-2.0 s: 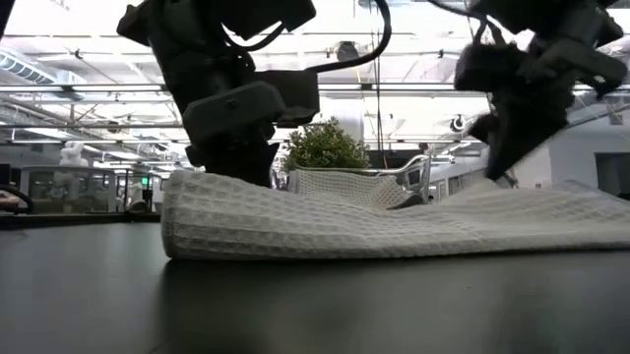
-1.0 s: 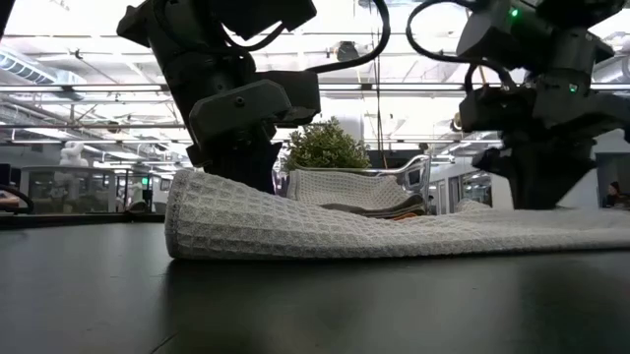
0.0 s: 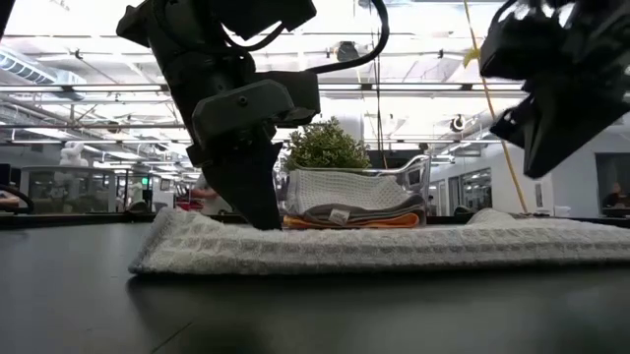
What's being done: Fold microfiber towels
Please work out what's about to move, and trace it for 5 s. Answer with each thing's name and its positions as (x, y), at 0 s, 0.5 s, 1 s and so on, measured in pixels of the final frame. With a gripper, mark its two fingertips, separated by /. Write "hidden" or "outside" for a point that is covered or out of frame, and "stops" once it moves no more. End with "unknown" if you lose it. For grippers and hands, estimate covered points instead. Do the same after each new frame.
light gray waffle-weave towel: (404, 244) (404, 245) (404, 248) (404, 248) (404, 248) (401, 248) (401, 248) (401, 248) (401, 252) (404, 246) (411, 223)
robot's left gripper: (271, 249)/(272, 249) (257, 254)/(257, 254) (238, 257)/(238, 257) (256, 247)/(257, 247) (257, 246)/(258, 246) (258, 246)/(258, 246) (260, 236)/(260, 236) (246, 177)/(246, 176) (220, 259)/(220, 259) (228, 258)/(228, 258) (260, 250)/(260, 250)
robot's right gripper: (533, 171)/(533, 171) (575, 239)/(575, 239) (546, 202)/(546, 202) (503, 198)/(498, 200) (501, 212)/(495, 215) (521, 249)/(513, 250) (523, 259)/(523, 259) (527, 260)/(527, 260) (523, 252)/(523, 252) (499, 198)/(499, 198) (418, 156)/(418, 156)

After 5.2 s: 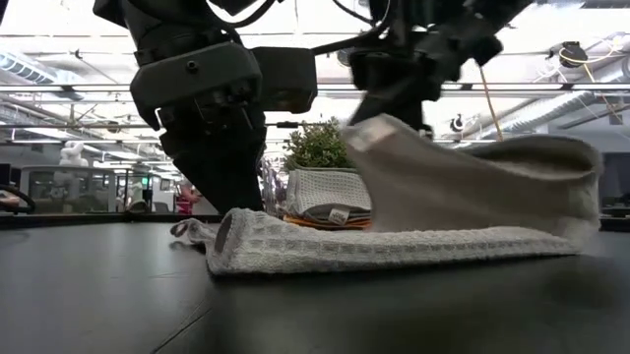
light gray waffle-weave towel: (413, 214) (384, 230) (374, 235) (372, 239) (372, 238) (374, 237) (376, 237) (376, 237) (376, 237) (380, 237) (386, 235)
robot's left gripper: (262, 250)/(262, 250) (260, 250)/(260, 251) (262, 249)/(263, 250) (260, 250)/(260, 250) (264, 241)/(264, 242) (256, 167)/(256, 167) (271, 144)/(268, 145) (266, 170)/(261, 172) (278, 190)/(253, 204) (293, 210)/(268, 230) (304, 206)/(281, 224)
robot's right gripper: (357, 133)/(357, 133) (278, 173)/(278, 173) (269, 175)/(271, 181) (277, 89)/(280, 119) (416, 171)/(409, 201) (417, 206)/(408, 224) (446, 177)/(434, 195) (451, 126)/(442, 148) (449, 125)/(443, 148) (437, 130)/(434, 151) (439, 180)/(440, 191)

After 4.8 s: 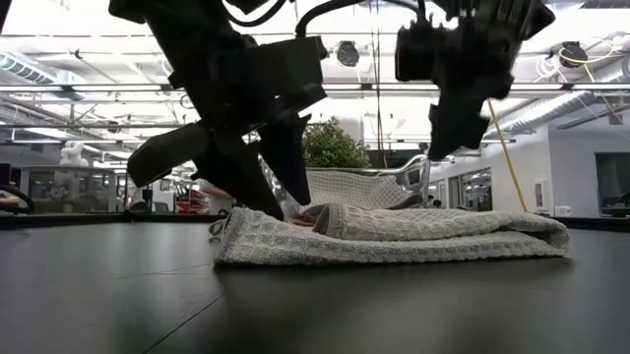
light gray waffle-weave towel: (386, 236) (386, 234) (342, 229) (315, 234) (315, 235) (309, 236) (277, 236) (254, 230) (254, 230) (256, 231) (332, 229)
robot's left gripper: (307, 203)/(284, 222) (329, 202)/(309, 220) (291, 207)/(263, 225) (266, 197)/(234, 211) (262, 215)/(237, 226) (229, 215)/(228, 215) (181, 199)/(179, 199) (141, 195)/(135, 195) (149, 198)/(135, 198) (139, 196)/(133, 196) (138, 196)/(130, 196)
robot's right gripper: (435, 138)/(433, 157) (452, 201)/(452, 205) (459, 198)/(459, 201) (457, 198)/(457, 200) (455, 196)/(455, 199) (451, 193)/(451, 196) (452, 193)/(451, 196) (452, 193)/(451, 196) (378, 140)/(378, 140) (331, 223)/(331, 223) (409, 252)/(409, 252)

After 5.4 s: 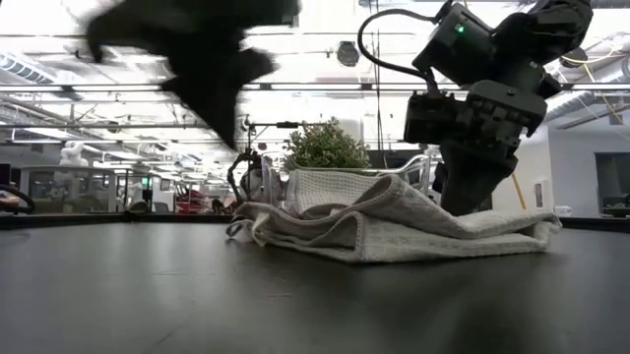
light gray waffle-weave towel: (394, 227) (394, 227) (399, 228) (404, 229) (404, 229) (400, 229) (400, 229) (402, 229) (379, 227) stops
robot's left gripper: (234, 164)/(234, 164) (375, 175)/(375, 175) (322, 244)/(322, 244) (325, 244)/(325, 244) (325, 245)/(325, 245) (324, 245)/(324, 245) (324, 246)/(324, 246) (323, 246)/(323, 246) (318, 232)/(319, 231) (304, 109)/(308, 103) (305, 140)/(307, 138)
robot's right gripper: (442, 228)/(442, 228) (419, 213)/(419, 213) (429, 206)/(429, 206) (559, 226)/(559, 226) (476, 171)/(476, 171) (433, 183)/(433, 183) (381, 233)/(381, 233) (383, 202)/(383, 202) (426, 192)/(425, 193) (468, 204)/(460, 213) (463, 153)/(452, 181)

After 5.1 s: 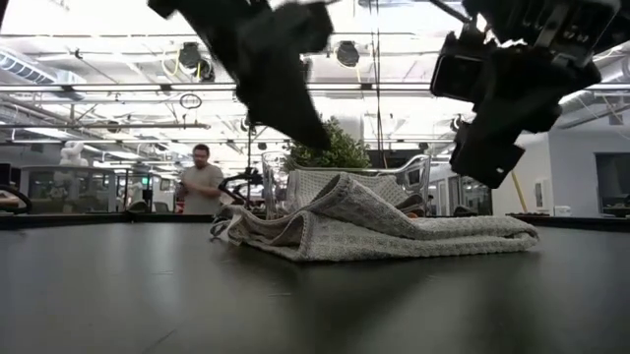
light gray waffle-weave towel: (374, 227) (375, 228) (365, 229) (350, 229) stops
robot's left gripper: (320, 151)/(322, 149) (300, 239)/(301, 239) (281, 241)/(283, 238) (301, 211)/(306, 207) (272, 201)/(274, 201) (271, 207)/(271, 206) (266, 214)/(266, 213) (284, 207)/(285, 205) (263, 217)/(263, 213) stops
robot's right gripper: (467, 142)/(455, 170) (458, 178)/(457, 180) (482, 256)/(482, 256) (431, 197)/(431, 198) (444, 183)/(437, 192) (446, 198)/(437, 209) (446, 198)/(437, 209) (445, 197)/(439, 209) (442, 202)/(434, 210) (427, 214)/(424, 226) (441, 241)/(436, 252)

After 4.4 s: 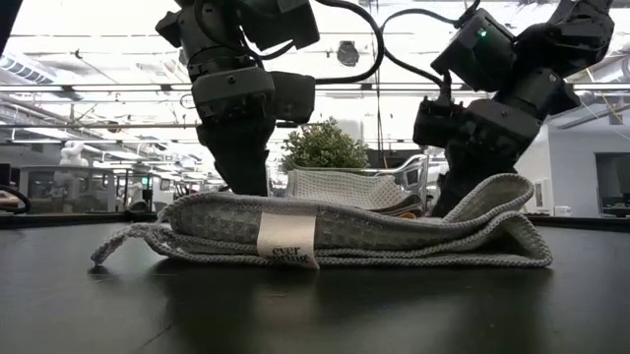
light gray waffle-weave towel: (349, 229) (350, 230) (350, 230) (352, 218) (355, 190) (358, 161) (356, 147) (349, 171) (349, 179) stops
robot's left gripper: (262, 218)/(263, 212) (260, 219)/(263, 212) (255, 246)/(256, 245) (264, 227)/(264, 227) (295, 141)/(295, 141) (304, 135)/(304, 135) (298, 137)/(299, 137) (292, 160)/(294, 160) (293, 170)/(296, 169) (291, 167)/(295, 166) (295, 156)/(306, 154)
robot's right gripper: (436, 225)/(433, 234) (441, 236)/(435, 247) (436, 244)/(436, 247) (433, 214)/(433, 214) (405, 113)/(405, 113) (395, 119)/(395, 119) (393, 112)/(393, 112) (387, 143)/(387, 143) (389, 156)/(389, 156) (391, 156)/(395, 157) (386, 139)/(390, 141)

